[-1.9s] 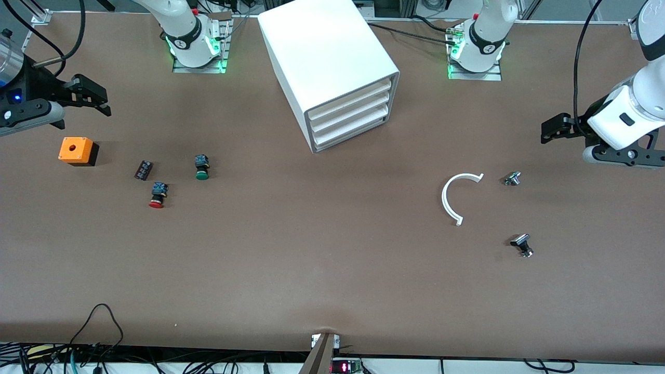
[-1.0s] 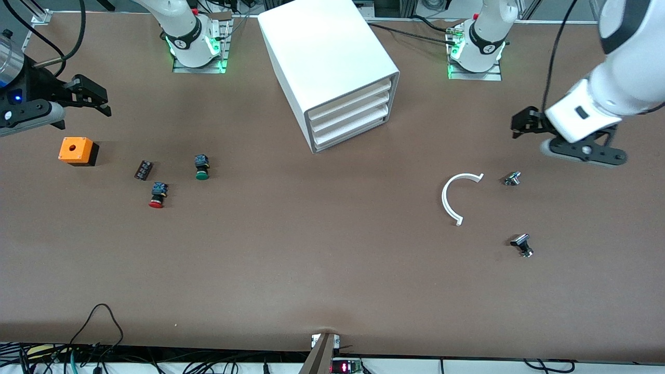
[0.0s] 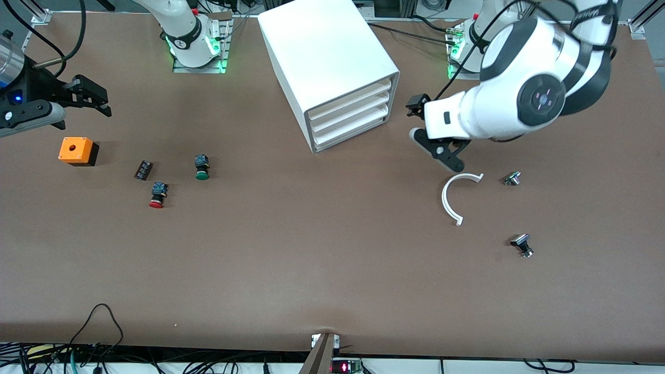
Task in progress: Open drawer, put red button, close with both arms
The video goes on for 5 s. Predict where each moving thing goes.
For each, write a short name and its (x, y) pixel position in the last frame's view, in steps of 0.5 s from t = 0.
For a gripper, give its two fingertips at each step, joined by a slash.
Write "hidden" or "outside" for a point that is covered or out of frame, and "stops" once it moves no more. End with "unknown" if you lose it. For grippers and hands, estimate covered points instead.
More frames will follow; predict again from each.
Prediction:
white drawer: (336, 75) (336, 75) (336, 75) (336, 75) (336, 75) (336, 75) (336, 75) (337, 78) (341, 84) (344, 91) (350, 102)
robot's left gripper: (410, 113)/(437, 135) (386, 116)/(403, 142) (367, 119)/(380, 145) (354, 118)/(363, 143) (348, 114)/(355, 139) (343, 111)/(350, 135) (340, 108)/(347, 132) (339, 111)/(342, 124) (340, 114)/(341, 118) (346, 121)/(347, 126) (355, 136)/(356, 140)
robot's right gripper: (65, 125)/(108, 113) (65, 125)/(108, 114) (65, 125)/(108, 114) (66, 126)/(108, 114) (66, 126)/(108, 114) (66, 126)/(108, 114) (63, 126)/(106, 115) (62, 135)/(105, 124) (66, 142)/(109, 132) (86, 156)/(125, 146) (98, 157)/(135, 146)

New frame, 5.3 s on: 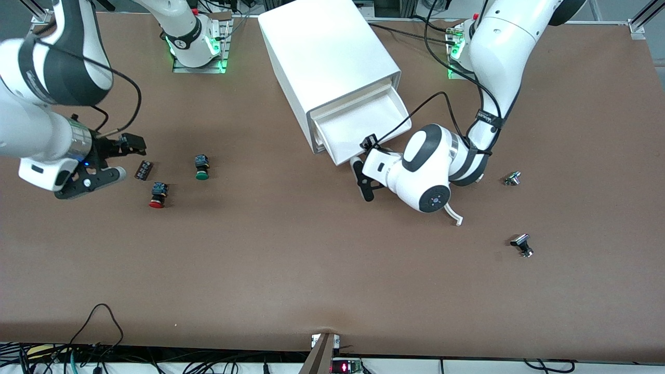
red push button: (158, 195) (158, 195) (158, 195) (158, 195) (158, 195) (158, 196) (157, 196) (213, 180) (270, 163) (334, 146) (363, 141)
white drawer: (355, 111) (360, 119) (364, 127) (366, 131) stops
robot's left gripper: (362, 145)/(363, 149) (366, 153)/(367, 157) (370, 160)/(372, 164) (372, 164)/(374, 169) (370, 170)/(380, 190) (375, 168)/(388, 193) (436, 166)/(454, 191) (503, 170)/(530, 190) (510, 182)/(543, 189) (476, 197)/(509, 193) (435, 205)/(464, 195)
robot's right gripper: (107, 166)/(142, 153) (112, 195)/(143, 183) (123, 198)/(151, 189) (136, 199)/(162, 192) (142, 197)/(164, 192) (148, 198)/(164, 194) (151, 198)/(162, 195) (166, 191)/(178, 187) (264, 162)/(278, 161) (344, 143)/(358, 142) (357, 141)/(370, 140)

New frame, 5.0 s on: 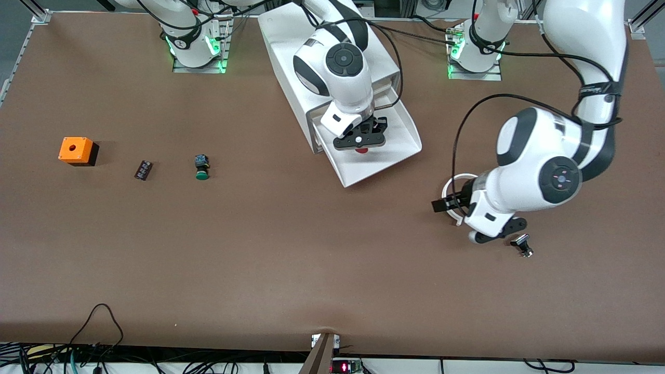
red push button: (363, 141) (361, 146) (361, 145) (360, 144) (356, 137) (344, 117) (338, 103) hidden hidden hidden hidden
white drawer: (366, 133) (366, 133) (366, 133) (365, 132) (360, 124) (349, 104) (339, 85) (336, 77) stops
robot's left gripper: (435, 205)/(464, 195) (403, 200)/(431, 188) (386, 194)/(413, 182) (376, 185)/(402, 173) (368, 173)/(393, 161) (353, 153)/(378, 142) (341, 138)/(365, 126) (343, 141)/(367, 128) (391, 172)/(415, 154) (443, 184)/(468, 166) (498, 174)/(531, 161)
robot's right gripper: (357, 141)/(370, 140) (344, 145)/(369, 143) (279, 159)/(315, 159) (186, 162)/(224, 157) (114, 140)/(152, 129) (104, 127)/(142, 115) (97, 129)/(137, 117) (88, 131)/(129, 118) (75, 134)/(116, 118) (73, 134)/(114, 117) (68, 133)/(109, 117)

